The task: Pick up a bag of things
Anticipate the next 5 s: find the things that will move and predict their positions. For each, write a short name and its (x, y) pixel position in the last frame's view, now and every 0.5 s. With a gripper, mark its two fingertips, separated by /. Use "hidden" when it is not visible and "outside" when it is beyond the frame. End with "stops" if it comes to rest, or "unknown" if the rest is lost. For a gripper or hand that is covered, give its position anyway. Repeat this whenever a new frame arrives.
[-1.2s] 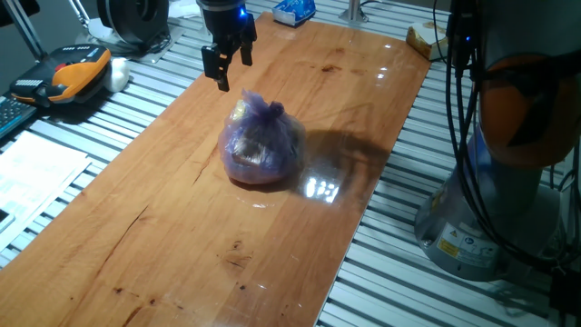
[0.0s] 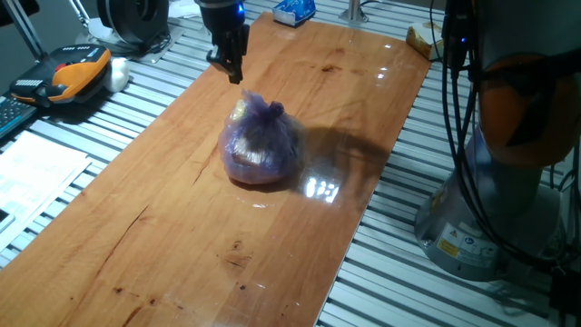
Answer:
black two-finger gripper: (236, 83)/(242, 55) (236, 83)/(243, 56) (240, 84)/(246, 58) (245, 86)/(251, 60) (251, 90)/(257, 65) (253, 96)/(261, 74) (253, 101)/(263, 83) (254, 105)/(266, 91) (259, 109)/(271, 95) (262, 112)/(274, 98) (263, 115)/(275, 101)

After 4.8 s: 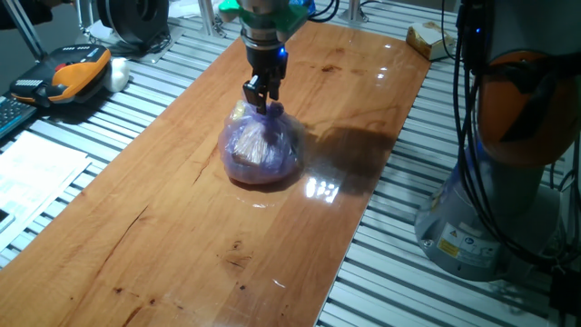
purple plastic bag of items: (261, 143) (261, 143) (261, 143) (261, 143) (258, 143) (250, 141) (238, 138) (229, 136) (227, 131) (232, 125) (234, 124)
black two-finger gripper: (262, 114)/(274, 100) (264, 117)/(276, 104) (265, 119)/(275, 107) (271, 116)/(272, 113) (262, 115)/(264, 111) (249, 109)/(250, 106) (232, 105)/(234, 102) (222, 103)/(224, 99) (220, 97)/(222, 94) (225, 91)/(227, 87) (227, 88)/(229, 84)

